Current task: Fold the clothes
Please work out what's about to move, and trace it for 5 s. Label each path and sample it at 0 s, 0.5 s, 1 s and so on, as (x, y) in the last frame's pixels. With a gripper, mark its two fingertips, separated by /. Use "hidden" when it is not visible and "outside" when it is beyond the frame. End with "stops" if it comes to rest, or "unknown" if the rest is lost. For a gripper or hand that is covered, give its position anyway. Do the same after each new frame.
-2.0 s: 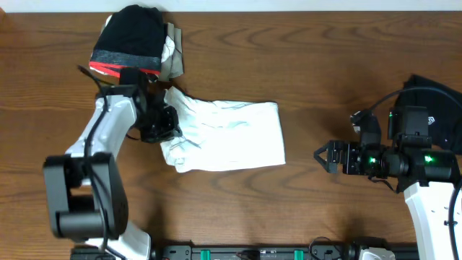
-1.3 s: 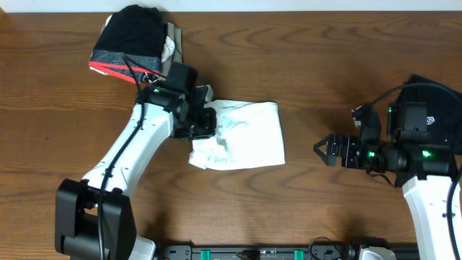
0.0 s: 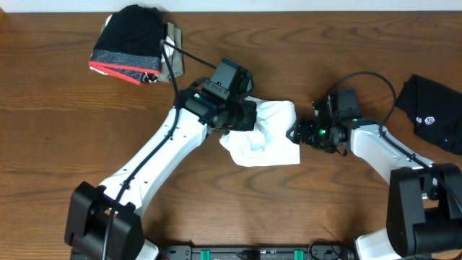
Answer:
white garment: (263, 133) (266, 134) (270, 134) stops
robot's left gripper: (251, 119)/(252, 119) (264, 133)/(265, 133) (274, 132)/(275, 132) (278, 138)/(281, 139) (280, 134)/(289, 137) (286, 132)/(295, 135) (271, 110)/(295, 118) (129, 123)/(168, 101) (124, 142)/(161, 119) stops
robot's right gripper: (287, 135)/(308, 141) (274, 138)/(296, 142) (269, 137)/(292, 141) (285, 149)/(312, 155) (315, 122)/(346, 133) (311, 121)/(342, 131) (315, 113)/(344, 121) (255, 133)/(281, 114) (240, 146)/(266, 123) (243, 140)/(266, 124) (271, 119)/(278, 115)

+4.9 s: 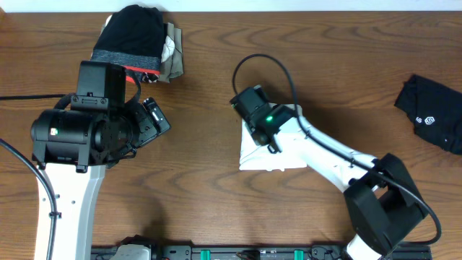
white garment: (272, 136) (275, 132) (280, 128) (280, 128) (280, 128) (281, 129) (284, 134) (297, 145) (300, 148) stops
robot's right gripper: (262, 125)/(278, 117) (283, 110)/(288, 108) (303, 111)/(321, 108) (290, 110)/(308, 108) (287, 140)/(302, 142) (283, 145)/(301, 150) (301, 161)/(301, 161) (323, 164)/(332, 166) (301, 125)/(330, 127) (305, 136)/(323, 136) (308, 136)/(323, 135)

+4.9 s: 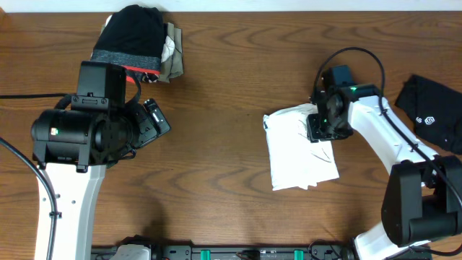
white garment: (300, 148) (301, 147) (301, 146) (308, 144) (316, 142) (318, 143) (320, 143) (320, 143) (320, 143) (320, 143) (327, 143)
robot's right gripper: (308, 137)/(324, 135) (303, 144)/(315, 142) (314, 138)/(319, 138) (327, 136)/(328, 135) (343, 141)/(351, 141) (342, 146)/(378, 151) (326, 124)/(326, 124) (329, 132)/(329, 132) (353, 125)/(353, 125) (335, 122)/(335, 122) (346, 129)/(346, 129)

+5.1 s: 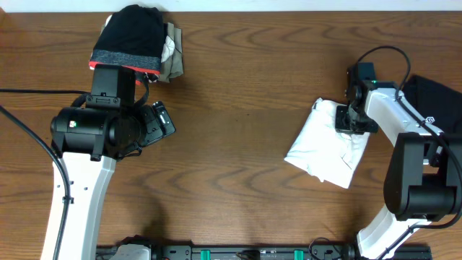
white garment: (330, 143) (330, 143) (330, 143) (312, 149) (290, 156) (277, 160) (277, 160) (279, 160) (282, 162) stops
robot's left gripper: (130, 141)/(168, 123) (131, 140)/(168, 122) (139, 137)/(175, 122) stops
robot's right gripper: (352, 130)/(352, 130) (370, 115)/(370, 115) (315, 138)/(315, 138) (294, 149)/(294, 149) (259, 172)/(259, 172) (293, 150)/(310, 149) (296, 173)/(309, 174) (298, 180)/(298, 180) (314, 176)/(318, 176) (312, 163)/(324, 164) (294, 153)/(305, 151)

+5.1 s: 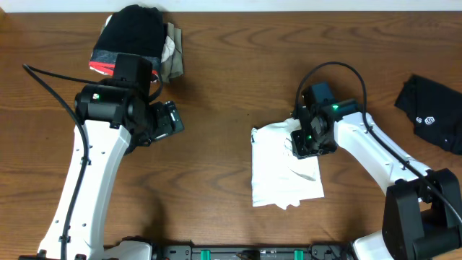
white garment: (285, 163) (285, 163) (285, 163) (287, 163) (291, 161) (295, 160) stops
robot's right gripper: (294, 152)/(306, 150) (300, 148)/(312, 146) (296, 154)/(306, 152) (301, 152)/(304, 152) (309, 150)/(311, 150) (322, 146)/(327, 146) (329, 151)/(332, 151) (314, 142)/(323, 142) (314, 137)/(323, 137) (316, 138)/(324, 138) (316, 140)/(321, 140)

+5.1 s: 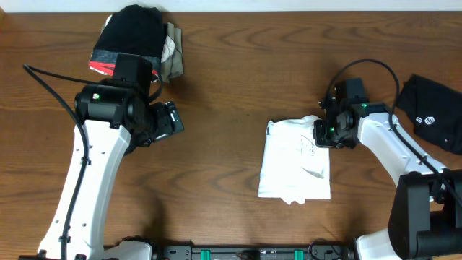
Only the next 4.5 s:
white garment: (295, 160) (296, 161) (303, 162) (303, 162) (303, 162) (303, 162) (303, 162) (305, 163) (309, 166) (311, 167)
robot's left gripper: (139, 141)/(176, 126) (139, 141)/(176, 126) (139, 141)/(176, 126) (149, 131)/(186, 119) (207, 135)/(238, 132) (248, 139)/(275, 142) (262, 140)/(285, 143) (275, 152)/(297, 158) (287, 156)/(308, 162) (289, 158)/(301, 161)
robot's right gripper: (317, 140)/(320, 140) (327, 143)/(327, 143) (336, 149)/(352, 152) (338, 152)/(370, 159) (343, 142)/(385, 155) (346, 154)/(389, 166) (346, 155)/(389, 167) (346, 155)/(389, 167) (345, 156)/(387, 167) (346, 160)/(385, 175)

